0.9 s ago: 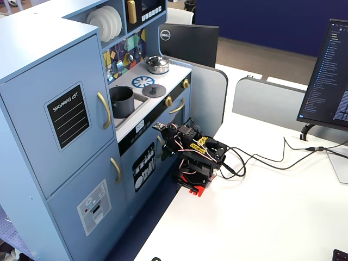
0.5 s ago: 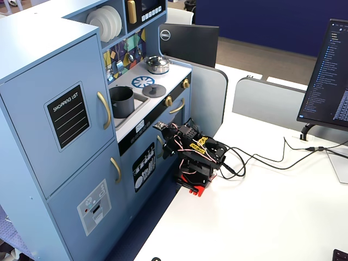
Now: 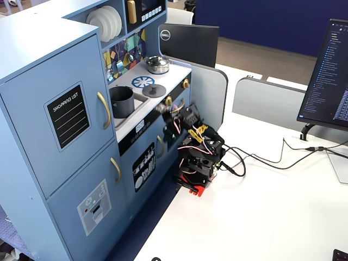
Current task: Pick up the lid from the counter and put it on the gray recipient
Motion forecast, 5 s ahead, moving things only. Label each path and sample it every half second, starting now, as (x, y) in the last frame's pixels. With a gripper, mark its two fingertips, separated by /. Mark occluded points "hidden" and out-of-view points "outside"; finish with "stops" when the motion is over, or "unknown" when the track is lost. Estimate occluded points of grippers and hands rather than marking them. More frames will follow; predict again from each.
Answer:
gray round lid: (154, 91) (154, 91) (154, 91) (154, 91) (154, 91) (151, 86) (147, 80) (143, 73) (126, 82) (120, 89) (120, 92)
black robot gripper: (164, 142)/(166, 140) (158, 101)/(160, 99) (153, 92)/(155, 90) (149, 92)/(154, 88) (148, 92)/(155, 88) (145, 86)/(152, 82) (142, 79)/(147, 76) (139, 72)/(142, 70) (122, 81)/(125, 78) (115, 88)/(118, 84) (115, 92)/(118, 88)

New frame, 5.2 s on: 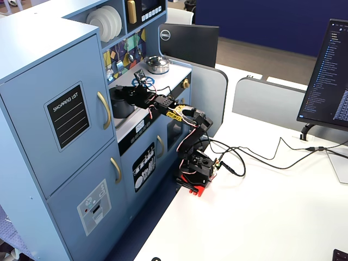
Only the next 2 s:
black robot gripper: (115, 92)/(118, 89) (113, 96)/(119, 87) (126, 103)/(133, 97) (147, 132)/(151, 129) (153, 156)/(155, 153)

